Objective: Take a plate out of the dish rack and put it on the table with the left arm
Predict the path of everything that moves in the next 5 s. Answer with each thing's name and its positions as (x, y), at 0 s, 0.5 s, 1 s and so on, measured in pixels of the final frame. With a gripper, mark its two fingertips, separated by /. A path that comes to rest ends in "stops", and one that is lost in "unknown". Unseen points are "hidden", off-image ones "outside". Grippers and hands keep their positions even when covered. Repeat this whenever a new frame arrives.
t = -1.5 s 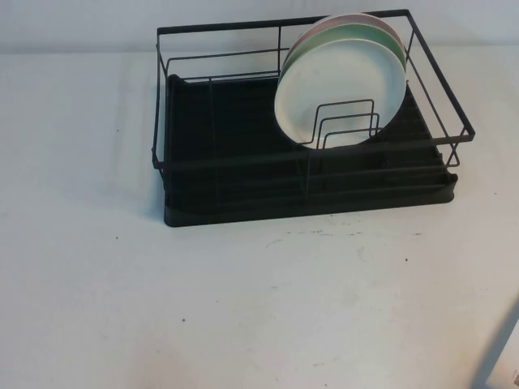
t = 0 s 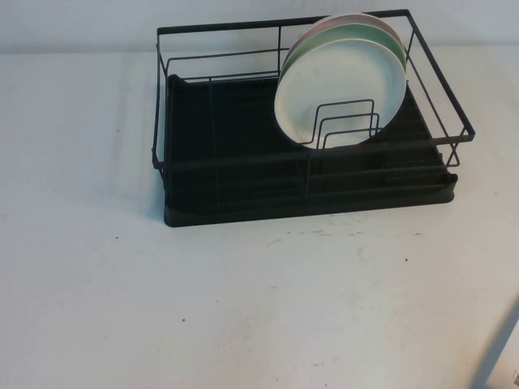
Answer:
white plate: (340, 94) (340, 94) (340, 94) (340, 94) (340, 94) (340, 94) (341, 94) (342, 94) (349, 63) (360, 13) (345, 96)
robot's left gripper: outside outside (94, 179)/(94, 179) (195, 93)/(200, 97) (286, 39)/(309, 63) (300, 57)/(321, 80) (300, 59)/(320, 81) (300, 62)/(319, 82) (308, 67)/(312, 70) outside (311, 121)/(315, 123)

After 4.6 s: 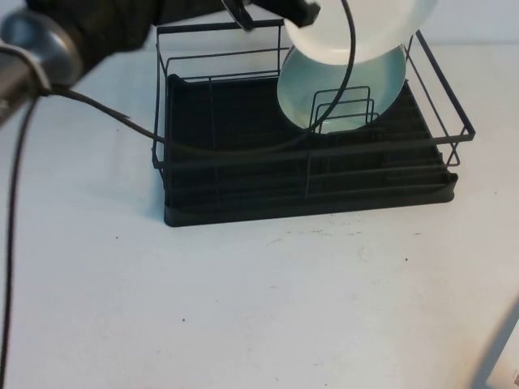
white plate: (362, 2) (340, 120) (319, 237) (307, 283) (302, 281) (297, 280) stops
robot's left gripper: outside (309, 155)/(312, 156) (273, 286)/(277, 287) (255, 260)/(259, 260) (211, 237)/(235, 239) (214, 196)/(215, 197) (176, 276)/(176, 276) (129, 297)/(130, 297) (48, 351)/(49, 351) outside outside

